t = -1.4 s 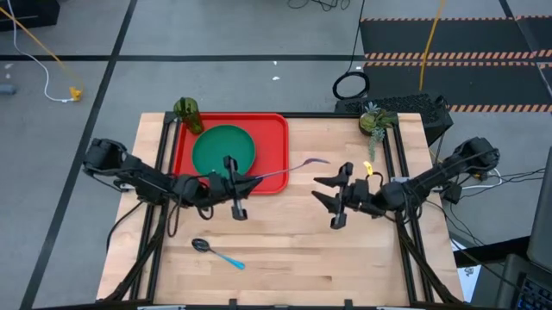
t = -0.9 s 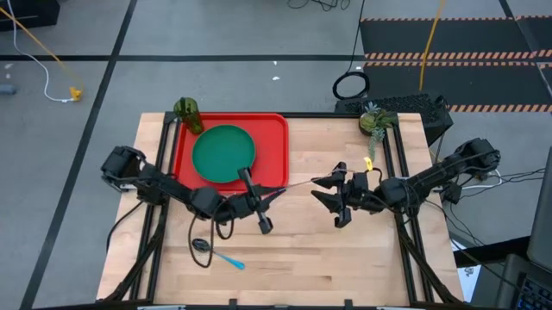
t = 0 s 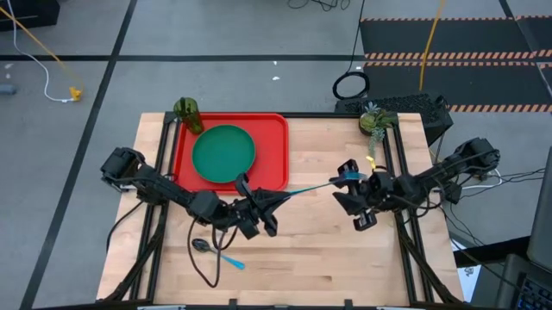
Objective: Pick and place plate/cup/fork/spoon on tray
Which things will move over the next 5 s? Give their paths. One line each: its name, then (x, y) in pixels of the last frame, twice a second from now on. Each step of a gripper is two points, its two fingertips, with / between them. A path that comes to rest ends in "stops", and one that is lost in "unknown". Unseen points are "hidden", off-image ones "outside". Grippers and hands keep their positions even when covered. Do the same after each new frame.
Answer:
iridescent metal fork: (326, 183) (331, 175) (337, 166) (339, 161) (338, 159) (338, 157) (335, 153) (329, 153) (318, 161) (309, 166) (296, 166)
robot's left gripper: (289, 196)/(289, 197) (290, 186)/(290, 187) (303, 181)/(303, 181) (302, 176)/(302, 177) (302, 177)/(302, 177) (303, 178)/(303, 178) (288, 160)/(294, 167) (273, 165)/(283, 175) (268, 171)/(275, 184) (275, 175)/(276, 181) (268, 169)/(271, 174)
robot's right gripper: (335, 190)/(331, 178) (342, 177)/(338, 165) (332, 164)/(328, 154) (333, 162)/(330, 152) (333, 158)/(332, 153) (333, 154)/(332, 154) (332, 151)/(332, 151) (321, 153)/(321, 153) (311, 163)/(311, 163) (302, 168)/(303, 168) (290, 167)/(290, 167)

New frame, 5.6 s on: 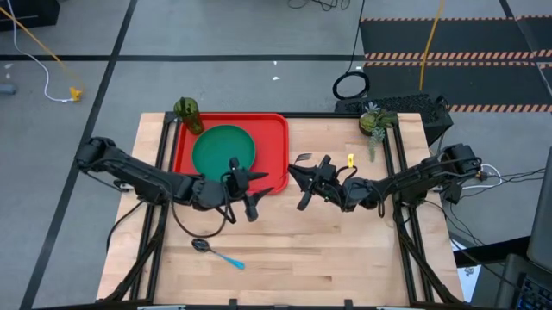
iridescent metal fork: (292, 165) (292, 166) (292, 165) (285, 162) (278, 164) (275, 168) (272, 173) (272, 171) (268, 164) (273, 164) (275, 164)
robot's left gripper: (269, 174)/(274, 187) (279, 169)/(286, 183) (286, 174)/(286, 175) (282, 171)/(282, 171) (276, 176)/(276, 176) (274, 179)/(274, 179) (275, 183)/(275, 183) (275, 181)/(275, 182) (274, 175)/(274, 175) (274, 174)/(274, 174) (281, 174)/(281, 175)
robot's right gripper: (288, 165)/(289, 165) (287, 165)/(287, 165) (287, 166)/(287, 165) (286, 172)/(288, 167) (280, 194)/(282, 182) (277, 198)/(279, 184) (272, 198)/(273, 186) (272, 191)/(273, 181) (272, 187)/(272, 184) stops

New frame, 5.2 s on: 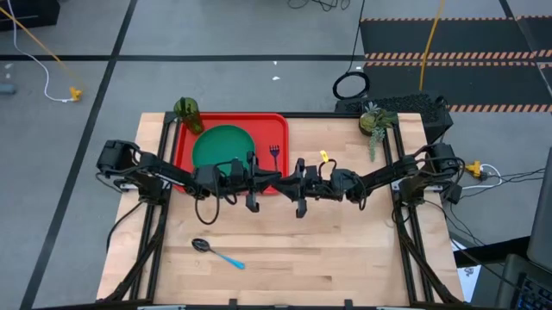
iridescent metal fork: (276, 164) (277, 164) (278, 165) (279, 166) (278, 167) (277, 162) (271, 152) (257, 155) (263, 155) (271, 160) (272, 159)
robot's left gripper: (281, 174)/(281, 174) (282, 175)/(282, 175) (283, 176)/(283, 177) (283, 176)/(283, 176) (283, 175)/(283, 178) (273, 168)/(275, 179) (253, 169)/(255, 178) (252, 168)/(254, 178) (251, 170)/(254, 180) (257, 165)/(261, 174) (267, 164)/(272, 169)
robot's right gripper: (272, 186)/(272, 183) (271, 189)/(271, 182) (271, 189)/(271, 183) (274, 186)/(274, 183) (274, 185)/(274, 185) (274, 184)/(274, 184) (270, 179)/(270, 179) (258, 180)/(258, 180) (263, 187)/(263, 187) (270, 186)/(270, 186) (271, 185)/(271, 185)

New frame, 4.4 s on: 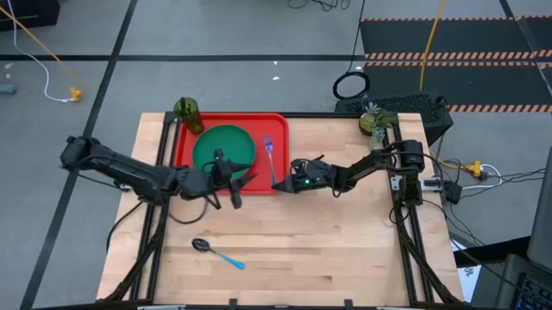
iridescent metal fork: (271, 160) (272, 159) (273, 158) (275, 157) (276, 158) (276, 158) (277, 158) (275, 158) (276, 154) (281, 157) (285, 160)
robot's left gripper: (253, 166)/(257, 174) (266, 163)/(271, 168) (265, 159)/(271, 162) (274, 154)/(280, 158) (273, 153)/(279, 156) (273, 153)/(279, 156) (281, 156)/(283, 157) (279, 155)/(279, 155) (283, 149)/(283, 149) (291, 153)/(291, 153) (293, 156)/(293, 157)
robot's right gripper: (271, 186)/(271, 186) (271, 186)/(271, 186) (271, 182)/(271, 182) (274, 182)/(274, 182) (274, 187)/(274, 187) (274, 188)/(274, 188) (275, 187)/(275, 187) (274, 195)/(275, 194) (280, 195)/(281, 192) (279, 190)/(282, 182) (280, 183)/(281, 182)

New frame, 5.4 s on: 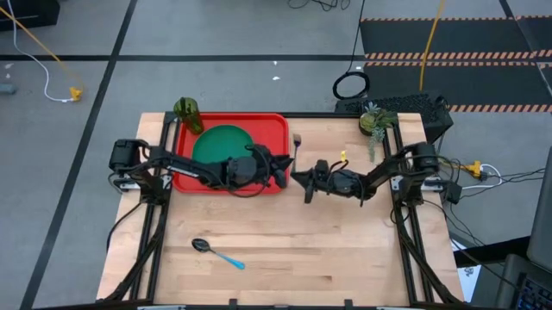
iridescent metal fork: (296, 154) (300, 157) (301, 158) (300, 157) (295, 150) (285, 139) (277, 133) (275, 143) (273, 152) (269, 155) (266, 152)
robot's left gripper: (291, 156)/(294, 159) (293, 153)/(298, 159) (297, 154)/(303, 160) (300, 152)/(304, 156) (302, 153)/(303, 154) (291, 143)/(292, 143) (278, 115)/(278, 116) (274, 126)/(274, 126) (275, 145)/(276, 145) (270, 148)/(270, 149) (267, 146)/(267, 146)
robot's right gripper: (289, 174)/(289, 174) (300, 167)/(300, 167) (305, 164)/(305, 164) (306, 164)/(306, 164) (305, 164)/(305, 164) (301, 170)/(304, 166) (309, 178)/(311, 171) (316, 176)/(318, 169) (316, 176)/(318, 169) (313, 179)/(315, 172) (313, 180)/(314, 173)

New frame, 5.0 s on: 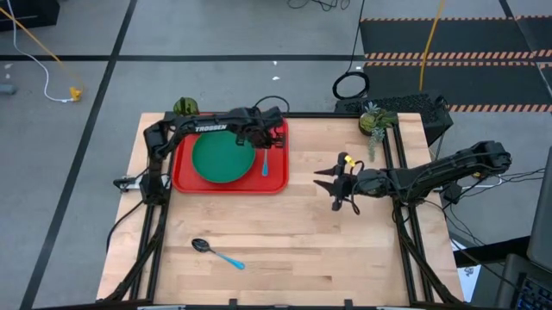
robot's left gripper: (267, 146)/(267, 146) (264, 148)/(265, 148) (263, 149)/(263, 149) (265, 149)/(266, 150) (263, 149)/(263, 149) (261, 148)/(262, 148) (259, 147)/(263, 147) (270, 140)/(273, 141) (284, 165)/(287, 168) (273, 216)/(276, 218) (248, 254)/(252, 254)
robot's right gripper: (313, 180)/(314, 173) (311, 184)/(312, 177) (311, 184)/(312, 177) (311, 184)/(312, 177) (311, 184)/(312, 177) (311, 184)/(312, 177) (311, 184)/(312, 177) (311, 184)/(312, 177) (312, 185)/(312, 178) (315, 188)/(315, 181) (317, 204)/(317, 197)

